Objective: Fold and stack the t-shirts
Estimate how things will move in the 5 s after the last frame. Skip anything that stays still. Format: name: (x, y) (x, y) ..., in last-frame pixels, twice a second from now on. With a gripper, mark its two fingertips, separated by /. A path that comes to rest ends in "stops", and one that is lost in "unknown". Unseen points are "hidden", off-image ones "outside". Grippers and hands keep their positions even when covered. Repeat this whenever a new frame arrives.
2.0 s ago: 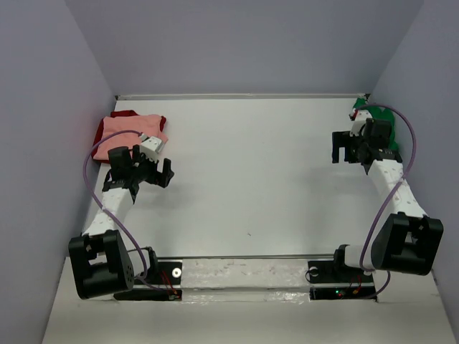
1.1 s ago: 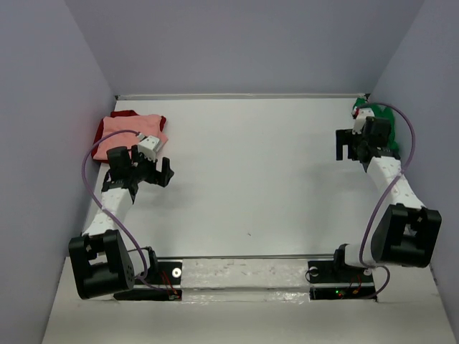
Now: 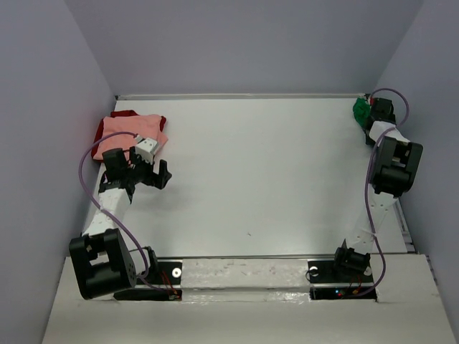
green t-shirt: (376, 128) (376, 128) (371, 128) (360, 128) (333, 134) (308, 158) (303, 171) (302, 177) stops
robot's left gripper: (152, 165)/(171, 174) (153, 165)/(172, 175) (154, 165)/(172, 175) (154, 164)/(172, 174) (153, 164)/(171, 174) (152, 163)/(170, 173) (152, 163)/(171, 173) (166, 163)/(181, 175) (230, 181)/(233, 194) (275, 185)/(275, 204) (284, 192)/(286, 210)
robot's right gripper: (380, 142)/(394, 140) (378, 146)/(385, 145) (376, 148)/(376, 148) (366, 122)/(366, 122) (336, 107)/(336, 107) (332, 107)/(332, 107) (340, 97)/(340, 97) (342, 133)/(342, 133) (341, 140)/(341, 140) (341, 145)/(341, 145) (341, 149)/(341, 149)

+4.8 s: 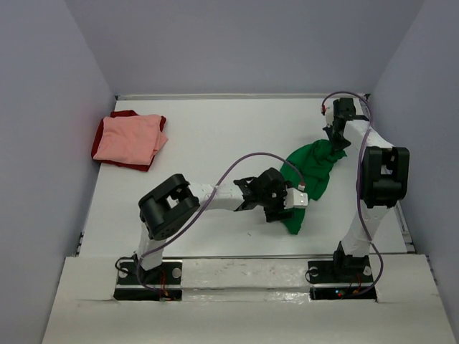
green t-shirt: (301, 180) (301, 179) (301, 178) (301, 178) (301, 178) (300, 178) (300, 178) (300, 178) (291, 171) (278, 160) (270, 149)
robot's left gripper: (284, 199)/(285, 218) (290, 197)/(290, 197) (260, 177)/(260, 177) (280, 206)/(279, 217) (290, 207)/(289, 220) (302, 224)/(300, 236) (299, 218)/(296, 231) (296, 225)/(296, 225) (281, 184)/(281, 184) (204, 130)/(204, 130) (180, 118)/(180, 118)
robot's right gripper: (341, 149)/(341, 149) (341, 149)/(341, 149) (341, 150)/(341, 150) (341, 153)/(341, 153) (341, 154)/(341, 154) (342, 154)/(342, 154) (341, 156)/(341, 156) (341, 156)/(341, 156) (341, 157)/(341, 157) (338, 147)/(338, 147) (342, 121)/(342, 121)

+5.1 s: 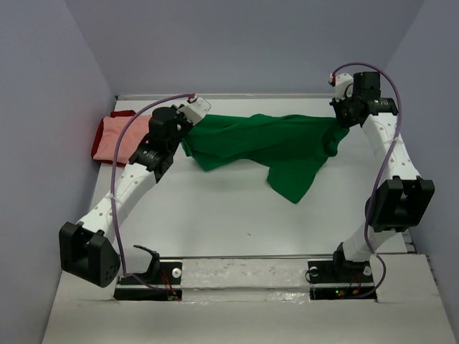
green t-shirt: (268, 146) (265, 146) (265, 152) (271, 170) (275, 177) stops
robot's left gripper: (177, 115)/(177, 115) (163, 113)/(163, 113) (165, 109)/(165, 109) (186, 157)/(186, 157) (182, 168)/(194, 189) (185, 155)/(196, 177) (202, 167)/(208, 189) (199, 161)/(207, 182) (197, 167)/(204, 186) (195, 170)/(200, 186) (185, 168)/(191, 183)
robot's right gripper: (342, 122)/(342, 122) (349, 120)/(349, 120) (347, 122)/(347, 122) (331, 152)/(331, 152) (331, 154)/(331, 154) (330, 154)/(330, 154) (329, 160)/(329, 160) stops

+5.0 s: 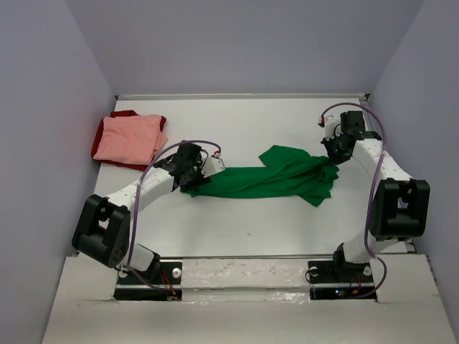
robot's left gripper: (184, 167)/(190, 183) (182, 168)/(188, 183) (188, 165)/(194, 182) (194, 181)/(196, 199) (196, 176)/(198, 194) (196, 177)/(197, 194) (196, 186)/(196, 187) (196, 181)/(197, 189) (196, 185)/(196, 190) (196, 190)/(196, 193) (195, 194)/(195, 195)

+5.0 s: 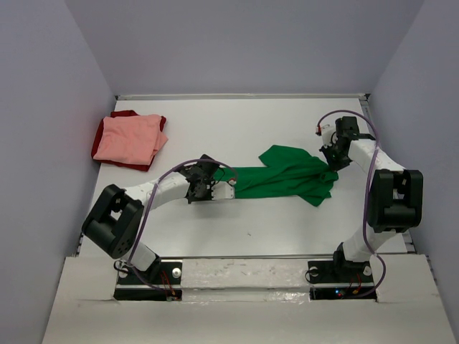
robot's left gripper: (195, 195)/(195, 195) (193, 192)/(193, 192) (188, 177)/(188, 177) (179, 172)/(179, 172) (163, 155)/(163, 155) (170, 157)/(173, 159) (188, 164)/(191, 171) (189, 158)/(191, 166) (187, 153)/(189, 162) (189, 160)/(190, 164) (191, 167)/(191, 167)
robot's right gripper: (334, 170)/(334, 170) (335, 170)/(335, 170) (335, 171)/(335, 171) (336, 171)/(336, 171) (338, 158)/(338, 158) (327, 166)/(344, 157) (318, 166)/(334, 159) (317, 171)/(333, 164) (318, 171)/(334, 164) stops

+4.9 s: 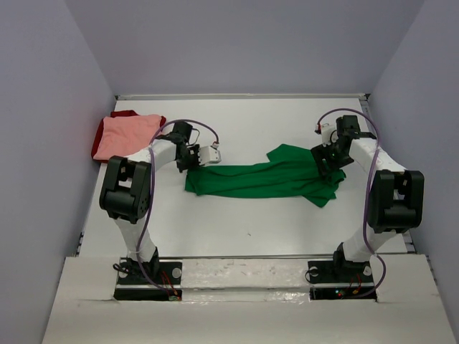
green t-shirt: (275, 177) (263, 173) (264, 173) (267, 174) stops
robot's left gripper: (191, 167)/(191, 167) (184, 147)/(184, 147) (184, 158)/(184, 158) (188, 165)/(188, 165) (188, 169)/(188, 169) (187, 168)/(187, 168) (187, 170)/(187, 170) (180, 158)/(180, 158) (180, 158)/(180, 158) (182, 159)/(182, 159) (183, 161)/(183, 161)
robot's right gripper: (319, 174)/(335, 166) (321, 163)/(337, 156) (311, 150)/(325, 146) (306, 155)/(318, 153) (307, 157)/(312, 156) (307, 159)/(307, 159) (313, 136)/(313, 136) (316, 132)/(317, 132) (308, 146)/(322, 142) (307, 155)/(320, 151) (312, 150)/(313, 150)

